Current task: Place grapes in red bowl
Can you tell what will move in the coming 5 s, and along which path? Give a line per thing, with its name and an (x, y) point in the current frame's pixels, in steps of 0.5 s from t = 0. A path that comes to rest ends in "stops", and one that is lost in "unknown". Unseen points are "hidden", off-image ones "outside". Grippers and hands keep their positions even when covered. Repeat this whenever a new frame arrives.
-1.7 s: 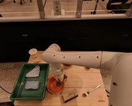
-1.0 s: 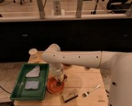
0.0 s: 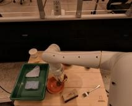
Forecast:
bunch of dark grapes: (62, 80) (61, 85) (58, 86) stops

